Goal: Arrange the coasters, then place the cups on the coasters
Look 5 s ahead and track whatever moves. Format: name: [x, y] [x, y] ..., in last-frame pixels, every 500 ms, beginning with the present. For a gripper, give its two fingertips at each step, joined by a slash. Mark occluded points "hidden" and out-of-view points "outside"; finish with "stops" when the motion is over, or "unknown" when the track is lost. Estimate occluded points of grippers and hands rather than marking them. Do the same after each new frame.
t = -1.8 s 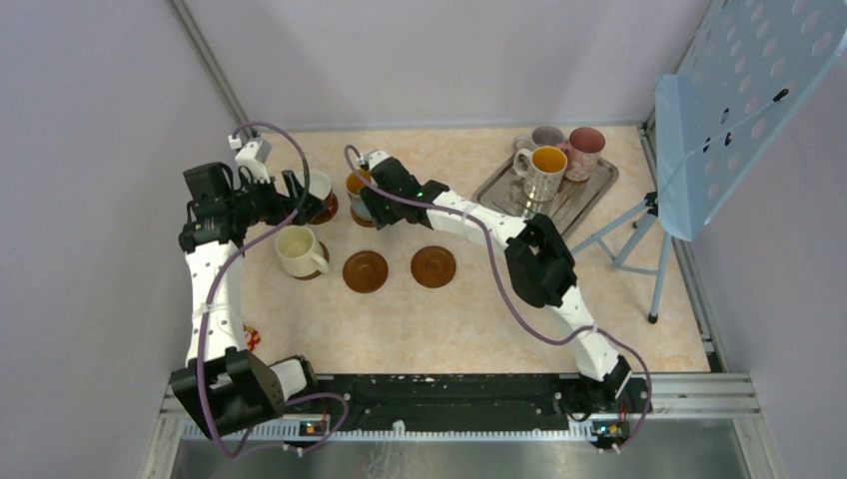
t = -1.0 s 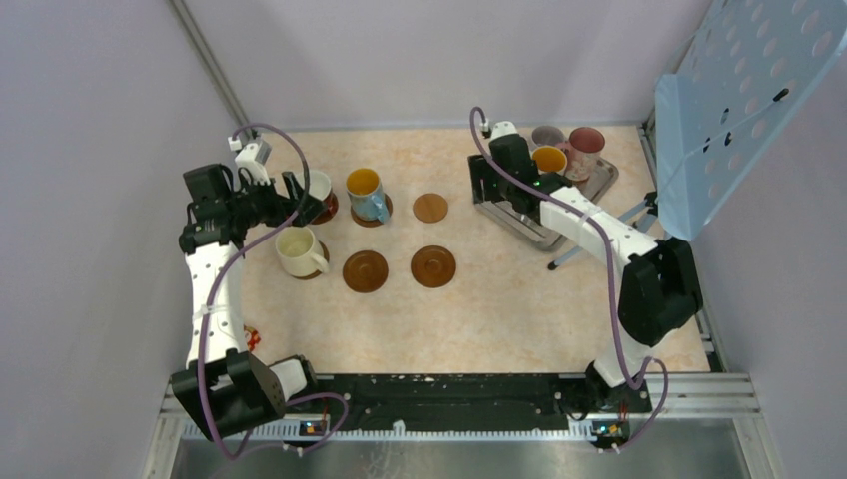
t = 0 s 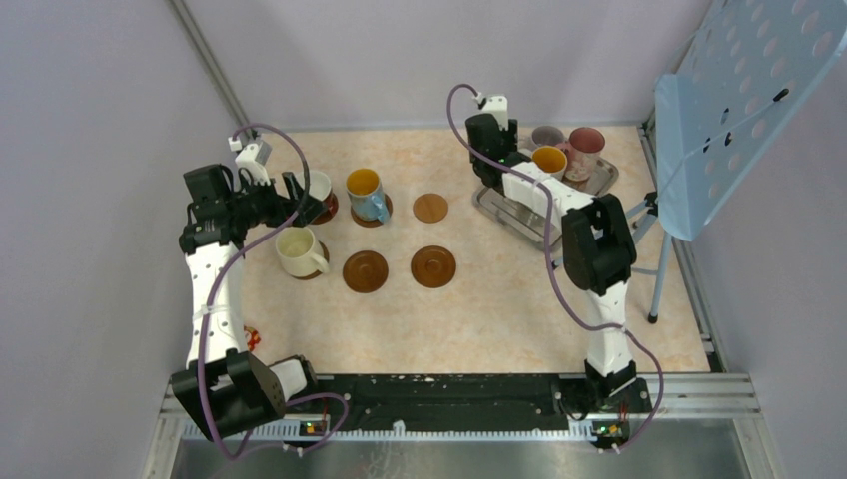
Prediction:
robot's right gripper: [486, 147]/[509, 146] [494, 148]/[516, 147] [494, 164]/[516, 161] [496, 164]/[515, 159] [506, 135]/[529, 133] [505, 152]/[526, 149] [501, 156]/[519, 153] [511, 167]/[525, 163] [521, 180]/[539, 174] [518, 187]/[546, 188] [519, 189]/[543, 192]

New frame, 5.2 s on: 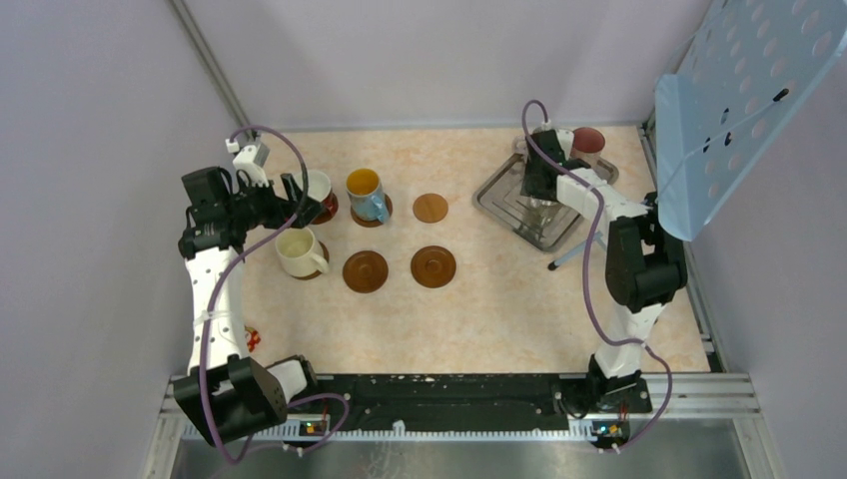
white patterned mug with orange interior: [544, 176] [551, 176] [551, 178] [549, 178] [519, 182] [478, 188] [402, 223] [368, 246] [363, 251] stops
robot's right gripper: [535, 192]/[556, 195] [548, 191]/[565, 192] [555, 190]/[564, 190] [556, 192]/[563, 191] [547, 188]/[553, 187] [489, 202]/[495, 200] [413, 237]/[418, 232] [378, 256]/[384, 251] [373, 262]/[379, 258] [372, 268]/[378, 264] [370, 270]/[376, 266]

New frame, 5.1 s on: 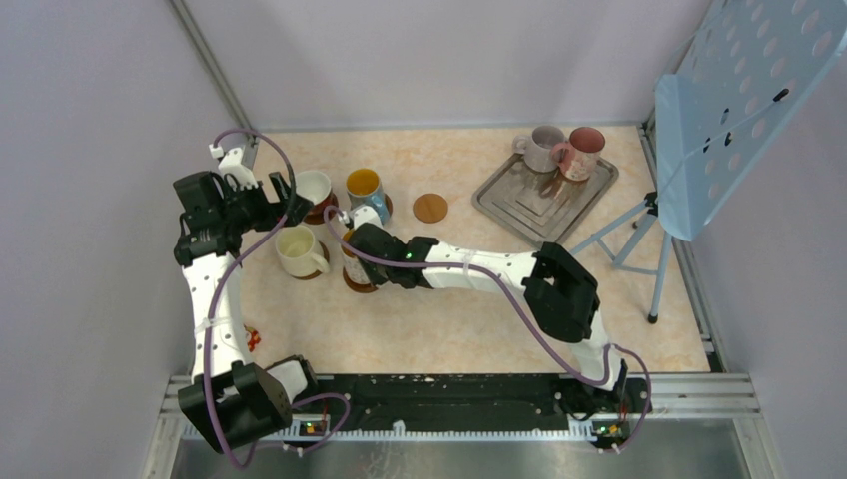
robot's right gripper: [370, 271]/[376, 267] [362, 274]/[376, 265] [357, 277]/[380, 259] [375, 231]/[397, 211] [486, 167]/[509, 165] [530, 157]/[550, 163] [548, 145]/[568, 155] [556, 150]/[571, 158] [568, 169]/[584, 175] [585, 171]/[600, 175] [585, 175]/[591, 177]

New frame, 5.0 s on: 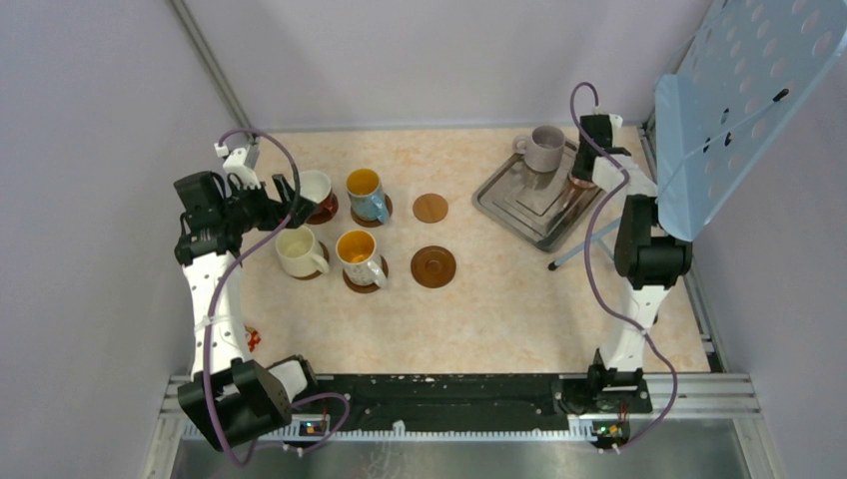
pink mug: [585, 160] [572, 166] [557, 177] [513, 178] [458, 182] [433, 189] stops
robot's right gripper: [585, 175]/[592, 177] [574, 180]/[580, 181] [564, 190]/[570, 190] [529, 194]/[535, 192] [472, 195]/[476, 191] [449, 202]/[453, 198] [446, 201]/[450, 197] [444, 203]/[449, 199] [441, 204]/[446, 200] [431, 199]/[447, 185] [454, 160]/[475, 149]

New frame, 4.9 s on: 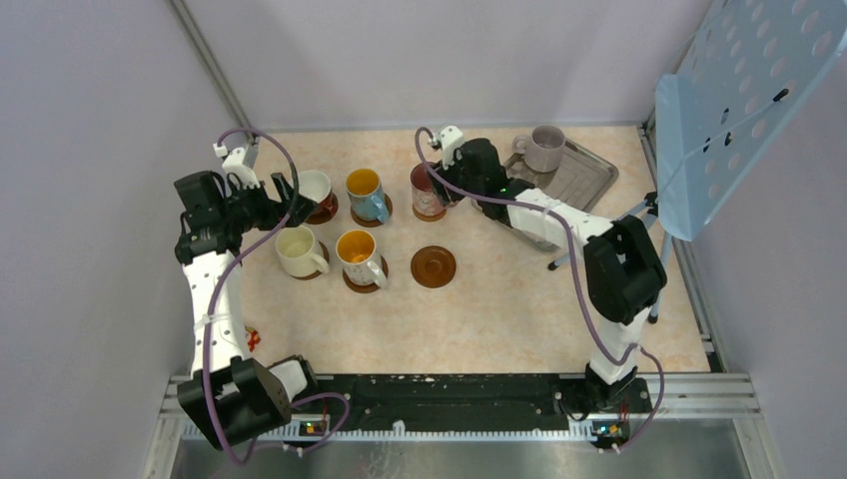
lilac-grey mug: [543, 148] [543, 148] [543, 148] [543, 148] [543, 148] [548, 152] [555, 156] [556, 160] [554, 162] [553, 164] [550, 167]
robot's right gripper: [434, 187]/[453, 173] [486, 133]/[509, 125] [489, 135]/[505, 130] [500, 134]/[513, 129] [508, 138]/[519, 133] [514, 155]/[523, 150] [549, 179]/[559, 174] [551, 168]/[575, 160] [560, 176]/[580, 173] [563, 177]/[568, 176] [558, 187]/[563, 187]

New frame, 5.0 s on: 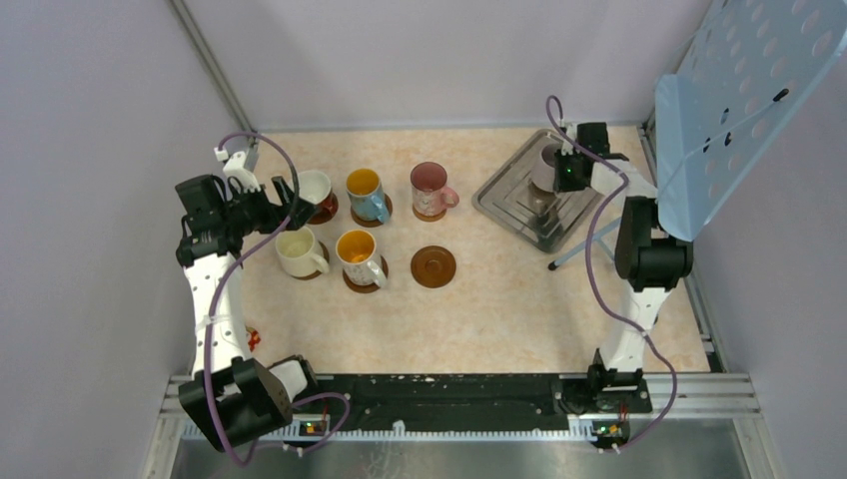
lilac-grey mug: [549, 168] [540, 176] [470, 244] [443, 251] [438, 253] [434, 255] stops
robot's right gripper: [556, 188]/[561, 187] [544, 196]/[549, 195] [489, 262]/[493, 258] [460, 264]/[464, 260] [457, 268]/[460, 264] [452, 273]/[455, 269] [446, 271]/[451, 265] [438, 278]/[450, 265] [433, 287]/[450, 269] [441, 271]/[462, 252] [487, 220]/[505, 206]

